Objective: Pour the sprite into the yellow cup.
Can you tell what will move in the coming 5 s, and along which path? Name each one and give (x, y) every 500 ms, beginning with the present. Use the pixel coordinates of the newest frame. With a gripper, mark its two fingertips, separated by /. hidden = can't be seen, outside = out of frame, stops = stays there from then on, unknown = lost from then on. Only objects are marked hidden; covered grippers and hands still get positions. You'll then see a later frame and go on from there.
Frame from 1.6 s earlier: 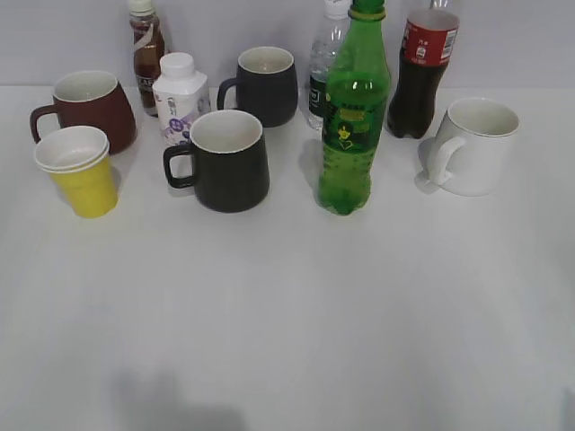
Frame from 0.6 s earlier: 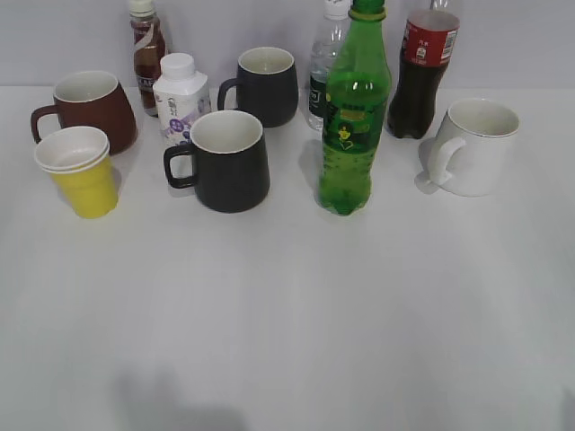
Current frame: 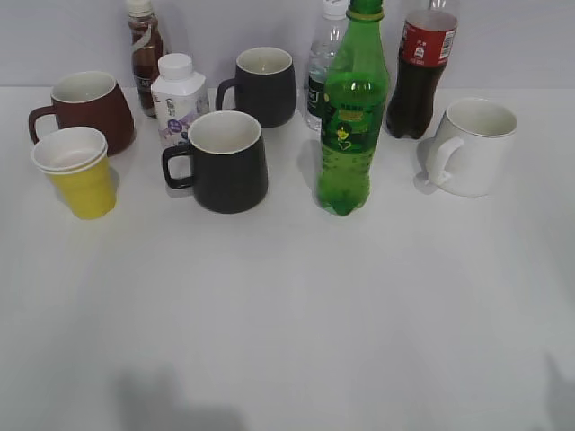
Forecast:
yellow paper cup: (78, 171) (78, 171) (78, 171) (78, 171) (78, 171) (78, 171) (83, 164) (87, 158) (124, 168) (169, 182) (201, 189)
green Sprite bottle: (353, 109) (353, 109) (353, 109) (353, 109) (353, 109) (353, 109) (353, 109) (353, 109) (352, 100) (351, 90) (339, 82)
robot's left gripper: outside outside outside outside/(24, 196) (36, 185)/(92, 194) (74, 174)/(124, 182) (96, 168)/(127, 172) (94, 161)/(125, 170) (156, 193)/(180, 214) (206, 213)/(226, 242) (235, 189)/(254, 216)
robot's right gripper: outside outside (496, 138)/(544, 119) (414, 159)/(463, 142) (399, 136)/(460, 117) (396, 131)/(455, 114) (363, 138)/(413, 119) (339, 139)/(389, 120) (316, 143)/(361, 125) (319, 136)/(349, 123) (307, 95)/(334, 66)

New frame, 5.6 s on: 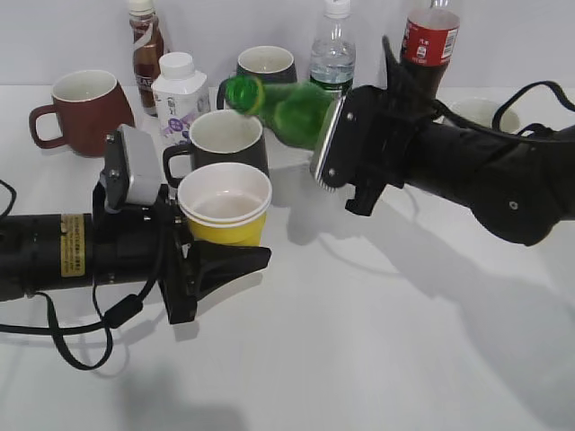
yellow paper cup: (226, 215) (227, 218) (226, 214) (225, 213) (226, 219) (227, 222) (228, 224) (228, 224) (207, 208) (164, 175) (112, 143)
green Sprite bottle: (322, 119) (323, 128) (321, 128) (318, 125) (316, 124) (316, 123) (315, 121) (315, 119) (321, 107) (334, 86) (348, 67)
robot's left gripper: (250, 224)/(264, 254) (253, 228)/(266, 260) (250, 221)/(264, 252) (245, 218)/(260, 248) (248, 225)/(261, 258) (250, 231)/(262, 264) (250, 232)/(262, 265) (250, 232)/(262, 265) (253, 222)/(265, 255) (215, 190)/(232, 217) (125, 147)/(150, 162)
robot's right gripper: (326, 142)/(337, 104) (334, 137)/(339, 99) (331, 128)/(334, 90) (328, 123)/(328, 84) (327, 114)/(325, 76) (328, 111)/(324, 74) (328, 110)/(324, 73) (328, 106)/(323, 69) (325, 110)/(328, 70) (316, 121)/(338, 87) (316, 102)/(346, 84)

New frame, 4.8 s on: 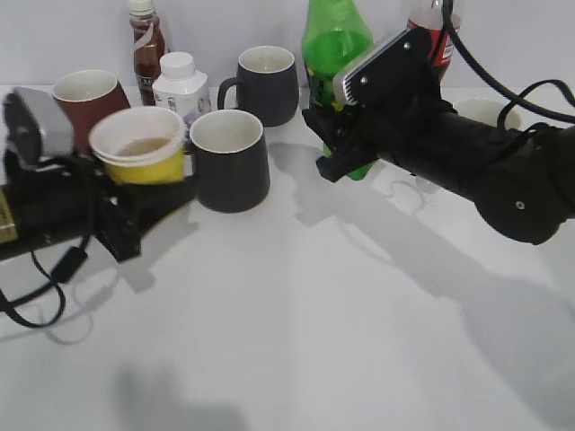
yellow paper cup: (141, 157) (80, 129) (92, 144) (103, 158) (105, 162) stops
green Sprite bottle: (341, 75) (356, 57) (365, 53) (364, 58) (349, 78) (344, 93) (344, 97) stops
robot's left gripper: (167, 164)/(188, 185) (98, 137)/(126, 149) (109, 151)/(136, 161) (120, 165)/(146, 176) (112, 164)/(149, 180) (97, 177)/(136, 191) (69, 191)/(112, 202) (69, 228)/(109, 229) outside/(20, 233) outside outside
robot's right gripper: (312, 112)/(340, 88) (321, 89)/(353, 75) (331, 86)/(364, 75) (330, 88)/(363, 77) (314, 115)/(344, 100) (310, 130)/(339, 115) (306, 137)/(347, 118) (331, 174)/(373, 160) (399, 234)/(444, 214) (498, 253)/(557, 234) outside

